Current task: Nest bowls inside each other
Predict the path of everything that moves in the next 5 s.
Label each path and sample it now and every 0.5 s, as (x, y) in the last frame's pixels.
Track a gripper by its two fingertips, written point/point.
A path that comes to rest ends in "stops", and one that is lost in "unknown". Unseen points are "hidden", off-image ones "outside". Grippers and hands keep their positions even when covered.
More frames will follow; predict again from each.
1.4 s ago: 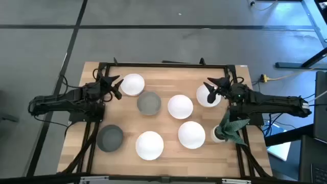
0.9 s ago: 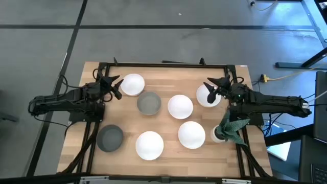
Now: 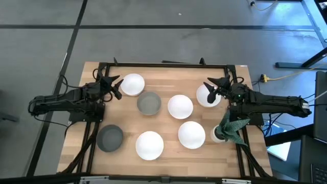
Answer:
robot's left gripper: (120, 76)/(123, 79) (120, 76)/(123, 79) (120, 76)/(123, 79) (120, 76)/(123, 79) (120, 76)/(123, 79) (120, 76)/(124, 79) (128, 85)/(130, 88) (130, 90)/(132, 94) stops
robot's right gripper: (204, 82)/(207, 78) (202, 84)/(205, 80) (202, 84)/(204, 79) (199, 82)/(202, 77) (198, 85)/(201, 81) (198, 84)/(201, 80) (197, 83)/(200, 78) (194, 85)/(197, 80) stops

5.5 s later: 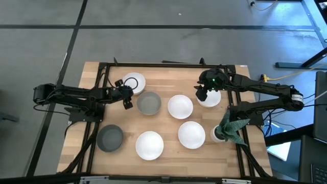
small white bowl: (208, 96) (208, 96) (208, 96) (208, 96) (208, 96) (208, 96) (208, 96) (208, 96) (207, 94) (198, 90) (190, 95)
robot's right gripper: (194, 87)/(197, 83) (190, 88)/(193, 83) (186, 90)/(189, 86) (193, 95)/(196, 92) (200, 93)/(204, 91) (199, 103)/(202, 100) (199, 105)/(203, 102) (201, 105)/(202, 104) (200, 103)/(200, 103) (193, 95)/(193, 95) (183, 107)/(183, 107)

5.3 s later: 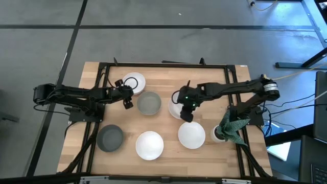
white bowl: (181, 107) (186, 102) (188, 100) stops
small white bowl: (133, 84) (133, 84) (133, 84) (133, 84) (133, 84) (133, 84) (133, 83) (132, 81) (131, 79) (130, 77) (149, 76)
robot's left gripper: (132, 90)/(133, 94) (132, 90)/(133, 94) (132, 90)/(133, 94) (132, 89)/(134, 93) (134, 89)/(136, 93) (134, 90)/(135, 94) (131, 89)/(133, 93) (131, 92)/(132, 96) (134, 93)/(134, 94) (135, 88)/(136, 88) (155, 85)/(155, 85)
robot's right gripper: (181, 113)/(181, 113) (182, 110)/(182, 110) (185, 108)/(185, 107) (178, 104)/(179, 99) (179, 89)/(181, 83) (195, 83)/(198, 78) (198, 80)/(202, 75) stops

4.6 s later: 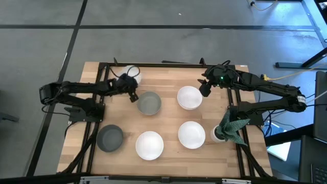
small white bowl: (130, 77) (154, 76) (176, 77) (189, 85) (191, 92) (188, 94) (184, 95) stops
robot's left gripper: (138, 86)/(138, 86) (159, 84)/(159, 84) (179, 88)/(179, 88) (189, 101)/(189, 101) (189, 103)/(189, 103) (187, 105)/(187, 105) (185, 105)/(184, 106) (186, 104)/(185, 107) (188, 93)/(188, 98) (181, 85)/(180, 91) (168, 100)/(166, 105)
robot's right gripper: (198, 80)/(202, 75) (198, 79)/(202, 74) (202, 74)/(207, 70) (206, 71)/(211, 67) (206, 71)/(211, 67) (206, 71)/(211, 67) (205, 71)/(210, 67) (205, 71)/(210, 67) (205, 71)/(210, 67) (200, 76)/(204, 72) (199, 78)/(202, 73)

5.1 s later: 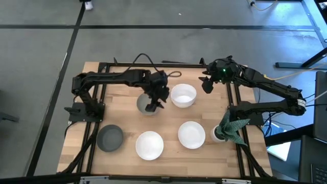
wide white bowl: (150, 146) (150, 146) (150, 146) (150, 146) (150, 146) (153, 141) (166, 118) (180, 93) (183, 89) (182, 92) (182, 93)
robot's left gripper: (165, 103)/(163, 108) (158, 115)/(156, 120) (155, 128)/(153, 133) (152, 128)/(151, 133) (152, 129)/(152, 134) (153, 130)/(153, 130) (167, 108)/(167, 108) (174, 73)/(174, 73) (179, 81)/(179, 81) stops

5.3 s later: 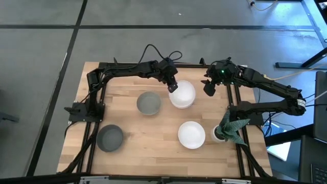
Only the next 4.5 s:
wide white bowl: (192, 135) (192, 135) (192, 135) (192, 135) (192, 135) (192, 135) (191, 136) (186, 138) (185, 129) (183, 102)
robot's left gripper: (176, 82)/(177, 84) (175, 81)/(177, 84) (179, 90)/(179, 93) (179, 111)/(179, 115) (185, 122)/(186, 126) (183, 123)/(184, 127) (182, 123)/(183, 127) (182, 125)/(182, 126) (183, 122)/(183, 122) (178, 84)/(178, 84)

